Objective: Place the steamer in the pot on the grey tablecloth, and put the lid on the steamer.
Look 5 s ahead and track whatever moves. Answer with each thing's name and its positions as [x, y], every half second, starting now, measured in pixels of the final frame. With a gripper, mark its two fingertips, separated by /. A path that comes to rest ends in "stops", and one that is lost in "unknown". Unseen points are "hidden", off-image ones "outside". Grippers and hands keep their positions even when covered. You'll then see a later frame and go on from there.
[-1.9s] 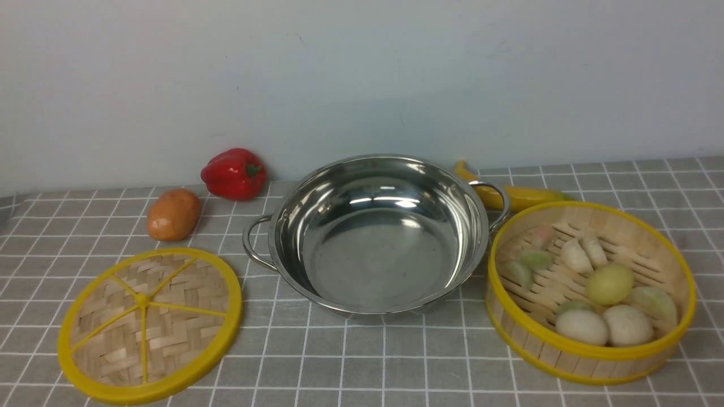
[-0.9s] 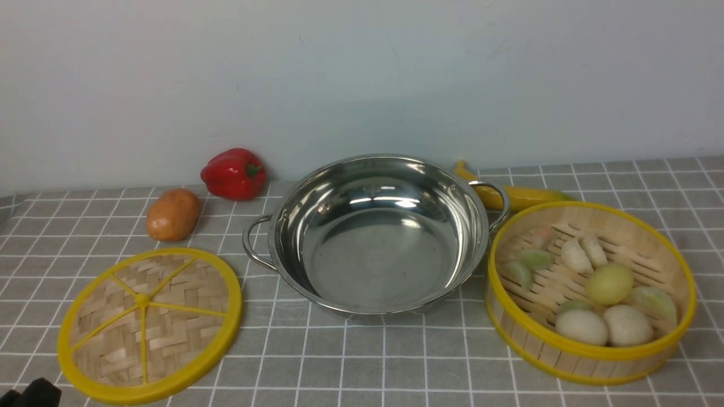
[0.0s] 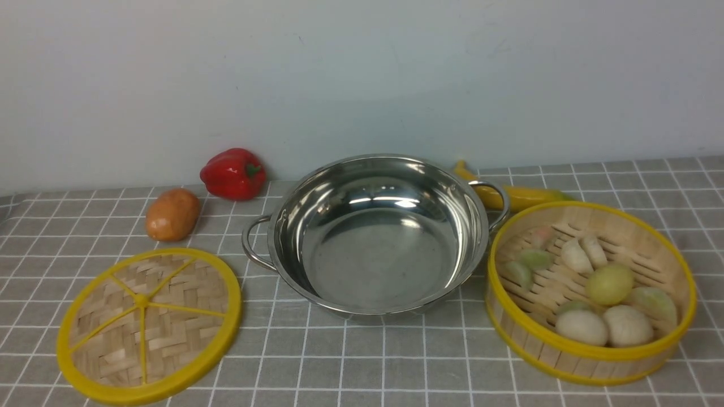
yellow-rimmed bamboo steamer with food: [590, 292] [590, 292] [590, 292] [590, 292] [590, 292] [606, 287] [525, 246] [372, 184] [380, 222] [379, 233] [379, 233]
robot's left gripper: outside outside [57, 288]/[87, 288] [72, 310]/[100, 310] [72, 310]/[100, 310] [72, 310]/[100, 310] [72, 309]/[100, 310] [72, 309]/[100, 310] [72, 309]/[100, 309] [72, 308]/[100, 308] [87, 277]/[114, 277]
robot's right gripper: outside outside [720, 225]/outside [698, 271]/[722, 272] [678, 273]/[700, 274] [692, 287]/[699, 287] [671, 163]/[678, 163] [454, 155]/[460, 154] [454, 201]/[459, 200] [449, 203]/[458, 202] [434, 177]/[470, 169]

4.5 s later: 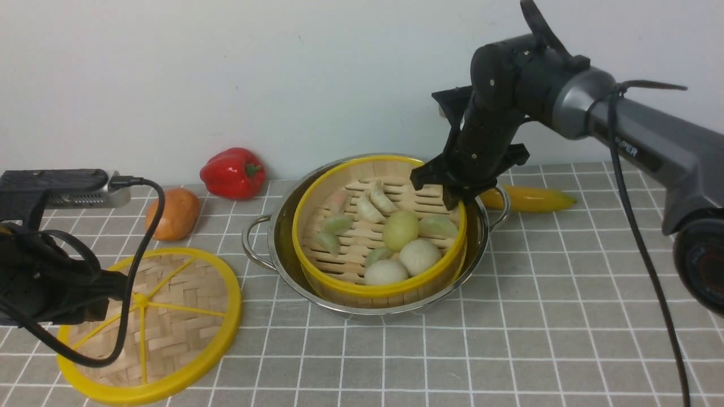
yellow-rimmed woven bamboo lid: [150, 324] [150, 324] [150, 324] [150, 324] [241, 279] [332, 233] [372, 217] [377, 221] stops
robot's left gripper: [72, 308]/[100, 308] [87, 277]/[114, 277] [124, 293]/[147, 292] [138, 296]/[150, 296] [125, 163]/[138, 165] [353, 168]/[363, 173] [371, 186]/[380, 190] [373, 183]/[383, 187] [374, 193]/[383, 197] [359, 167]/[383, 180] outside
robot's right gripper: [449, 203]/[458, 202] [434, 177]/[470, 169] outside outside outside outside outside outside outside outside outside

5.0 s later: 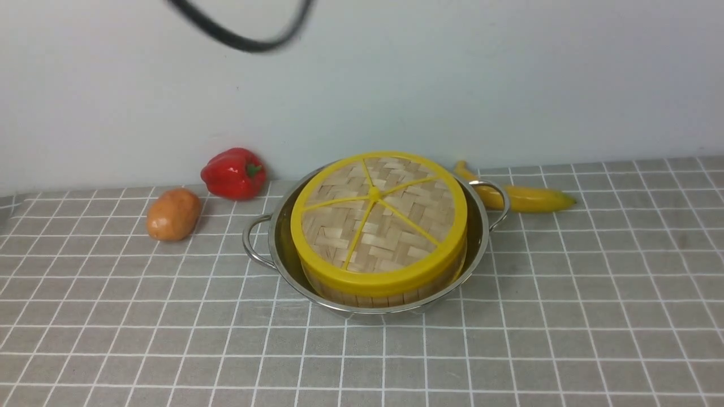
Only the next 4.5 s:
robot's left gripper: outside [63, 53]/[63, 53] [140, 287]/[140, 287] [141, 275]/[143, 276] outside outside outside outside stops

